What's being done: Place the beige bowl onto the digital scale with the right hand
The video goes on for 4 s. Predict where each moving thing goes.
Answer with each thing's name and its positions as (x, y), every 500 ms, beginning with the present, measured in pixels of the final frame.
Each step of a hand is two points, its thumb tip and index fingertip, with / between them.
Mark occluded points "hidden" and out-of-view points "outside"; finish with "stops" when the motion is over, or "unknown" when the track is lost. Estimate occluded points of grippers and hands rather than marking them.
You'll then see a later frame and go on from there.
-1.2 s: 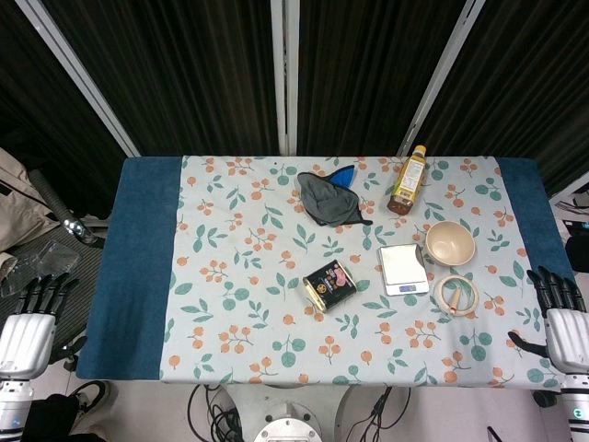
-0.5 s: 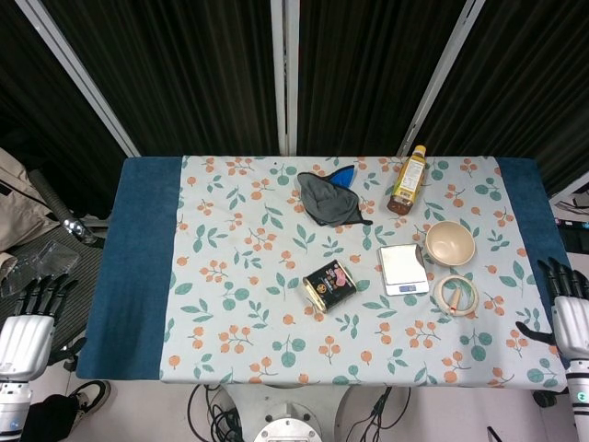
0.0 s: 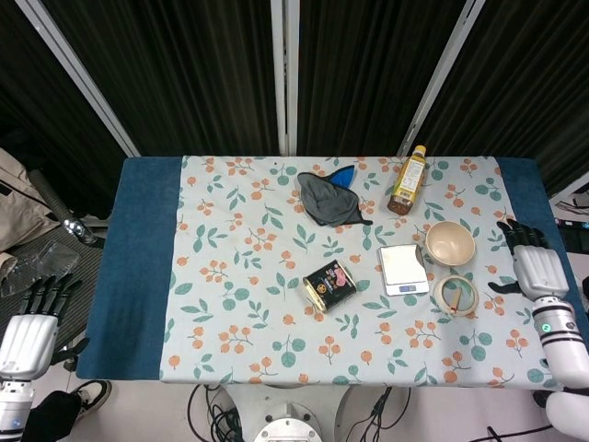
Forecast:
beige bowl: (450, 243) (450, 243) (450, 243) (450, 243) (449, 242) (438, 241) (417, 249) stops
right robot hand: (489, 284)/(498, 223) (461, 276)/(462, 218) (447, 271)/(447, 216) (443, 269)/(445, 214) (441, 266)/(442, 211) (432, 266)/(430, 208) (414, 275)/(406, 218) (411, 281)/(399, 224) (445, 278)/(443, 215)

